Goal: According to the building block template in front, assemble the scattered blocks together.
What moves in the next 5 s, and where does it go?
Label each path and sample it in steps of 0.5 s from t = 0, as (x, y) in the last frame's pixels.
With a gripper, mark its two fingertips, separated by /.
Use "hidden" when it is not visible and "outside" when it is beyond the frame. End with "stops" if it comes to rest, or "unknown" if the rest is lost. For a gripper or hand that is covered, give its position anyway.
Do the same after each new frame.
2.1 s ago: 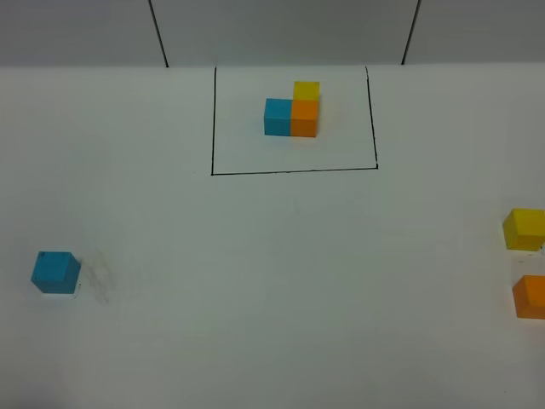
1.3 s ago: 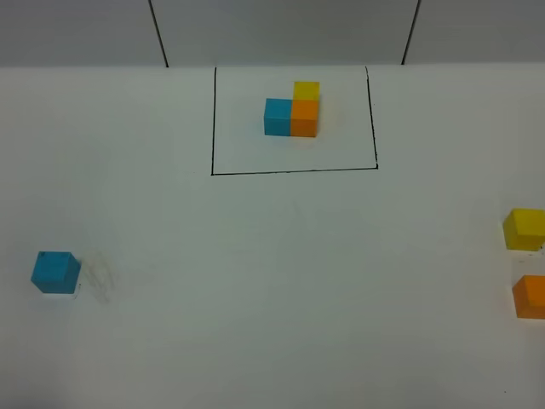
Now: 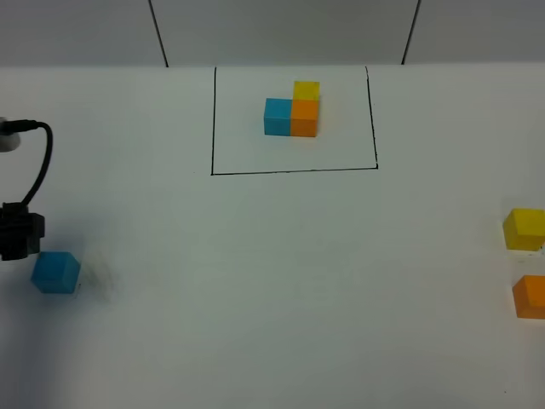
blue cube: (56, 273) (56, 273) (56, 273) (52, 269) (148, 193) (272, 223) (311, 261) (306, 271) stops
left gripper: (26, 255)/(32, 220) (58, 264)/(65, 229) (66, 270)/(72, 238) (60, 276)/(64, 253) (137, 211)/(157, 182) (268, 239)/(277, 211) (307, 275)/(311, 246) (302, 286)/(306, 255) (262, 264)/(267, 204) (207, 204)/(213, 139) outside

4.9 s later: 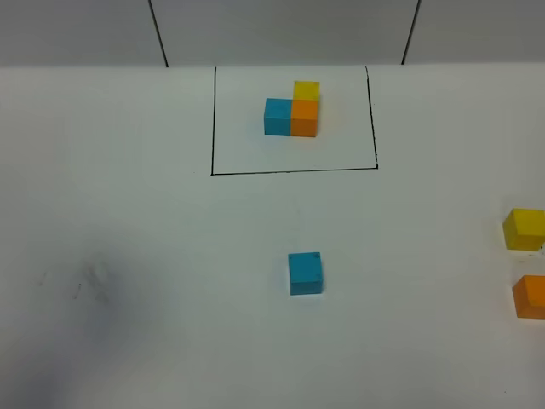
right gripper: outside outside outside outside outside outside outside outside (525, 285)/(519, 249) (518, 302)/(513, 268) (530, 307)/(525, 278)

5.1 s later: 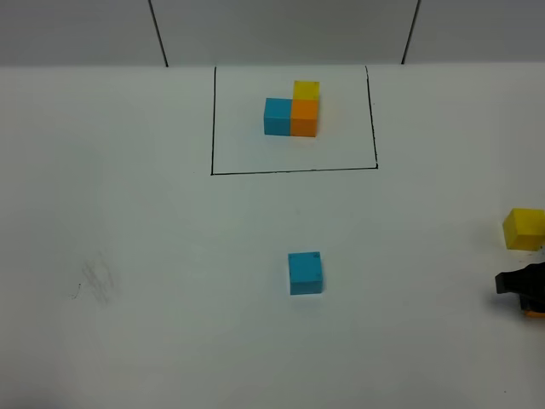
orange cube: (538, 296) (459, 264) (382, 259) (357, 249) (352, 260) (344, 263) (338, 268) (334, 271) stops
right gripper: (532, 308)/(528, 279) (463, 284)/(456, 250) (386, 279)/(388, 246) (362, 267)/(360, 236) (359, 278)/(356, 247) (352, 281)/(348, 250) (344, 286)/(341, 254) (338, 291)/(338, 256) (349, 274)/(352, 234) (438, 226)/(440, 189) (513, 208)/(511, 178)

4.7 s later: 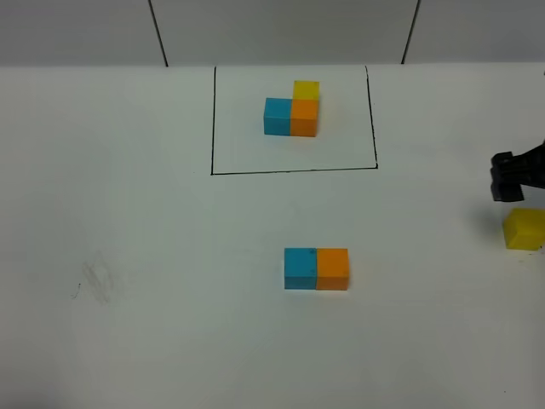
yellow cube: (525, 229) (533, 224) (518, 212) (432, 180) (378, 191) (341, 211) (341, 224) (337, 235) hidden hidden hidden
right gripper: (505, 199)/(502, 166) (519, 216)/(518, 187) (508, 221)/(514, 199) (415, 187)/(448, 182) (359, 197)/(397, 197) (322, 216)/(360, 218) (323, 229)/(360, 231) (319, 241)/(355, 242) (313, 245)/(352, 246) (305, 246)/(358, 247) (297, 248)/(364, 249)

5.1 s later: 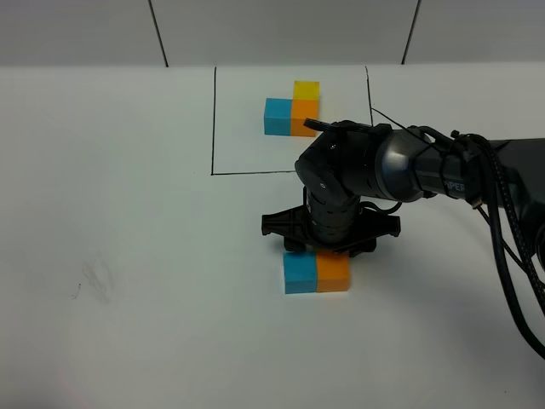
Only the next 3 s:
right gripper: (295, 248)/(365, 249) (299, 128)/(371, 126) (302, 28)/(376, 22) outside outside outside outside

